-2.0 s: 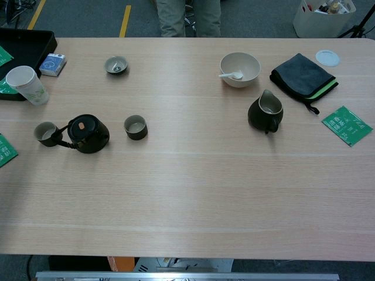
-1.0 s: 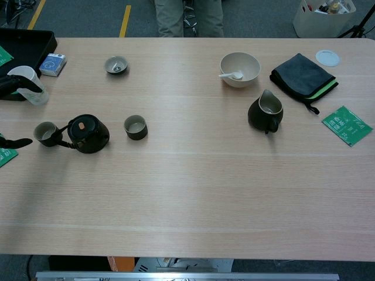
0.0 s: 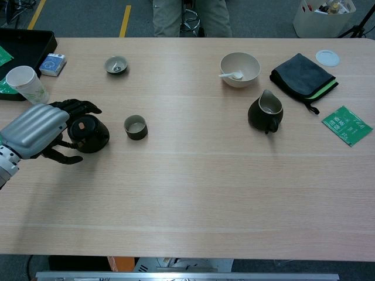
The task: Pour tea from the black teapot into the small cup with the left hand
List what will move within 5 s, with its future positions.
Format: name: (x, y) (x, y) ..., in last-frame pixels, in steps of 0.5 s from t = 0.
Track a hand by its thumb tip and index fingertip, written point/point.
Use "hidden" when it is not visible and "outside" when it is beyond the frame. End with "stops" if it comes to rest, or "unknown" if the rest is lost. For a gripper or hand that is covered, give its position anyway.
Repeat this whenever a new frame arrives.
left robot hand: (82, 159)/(101, 112) (83, 150)/(100, 107) (79, 139)/(97, 96) (79, 132)/(98, 90) (83, 130)/(102, 91) (85, 131)/(100, 97) (109, 120)/(108, 94) (117, 112)/(108, 100) (116, 115)/(103, 107) (115, 115)/(97, 109) (113, 120)/(93, 113)

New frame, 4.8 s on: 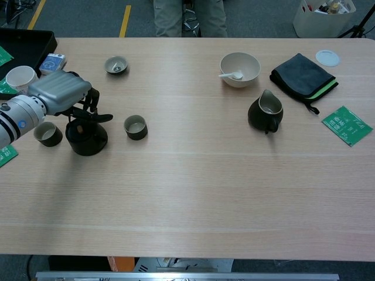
black teapot: (86, 132) (86, 132) (88, 134) (89, 135) (88, 136) (88, 136) (87, 137) (88, 139) (91, 138) (89, 140) (89, 141)
left robot hand: (112, 117)/(93, 111) (114, 123)/(92, 116) (118, 128)/(93, 120) (118, 135)/(94, 122) (116, 135)/(91, 121) (114, 135)/(88, 119) (114, 139)/(89, 123) (109, 145)/(90, 125) (117, 136)/(91, 124) (120, 140)/(93, 128) (120, 142)/(94, 130)

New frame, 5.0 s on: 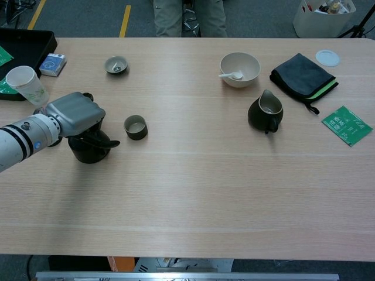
black teapot: (89, 141) (90, 142) (91, 142) (89, 131) (83, 118) (76, 111) (72, 106) (73, 104) (78, 100) (83, 95) (84, 94)
left robot hand: (120, 142)/(94, 130) (121, 142)/(95, 130) (121, 143)/(95, 130) (118, 135)/(91, 122) (113, 114)/(86, 106) (106, 103)/(77, 96) (99, 92)/(70, 90) (92, 74)/(71, 88) (96, 68)/(76, 83) (102, 65)/(82, 77) (104, 69)/(84, 77)

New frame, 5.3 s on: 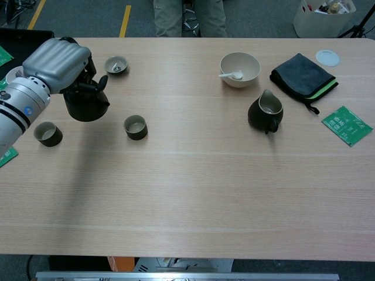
black teapot: (86, 97) (91, 99) (96, 97) (100, 95) (106, 98) (109, 100) (110, 100) (110, 98) (110, 95) (109, 93) (107, 91)
left robot hand: (106, 76)/(86, 80) (110, 82)/(93, 83) (115, 84)/(101, 84) (119, 87)/(107, 86) (125, 90)/(114, 88) (129, 93)/(118, 91) (130, 95)/(120, 93) (131, 94)/(121, 92) (131, 92)/(121, 90) (129, 89)/(120, 88) (128, 87)/(119, 86)

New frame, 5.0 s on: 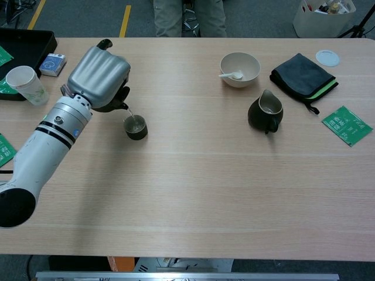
black teapot: (107, 91) (108, 97) (108, 98) (96, 99) (90, 105) (90, 112) (90, 117) (92, 117) stops
left robot hand: (128, 87)/(119, 86) (128, 91)/(118, 90) (125, 86)/(112, 85) (110, 83)/(97, 82) (101, 87)/(87, 87) (100, 94)/(88, 95) (101, 100)/(89, 102) (106, 97)/(94, 100) (101, 92)/(98, 87) (65, 92)/(67, 74) outside

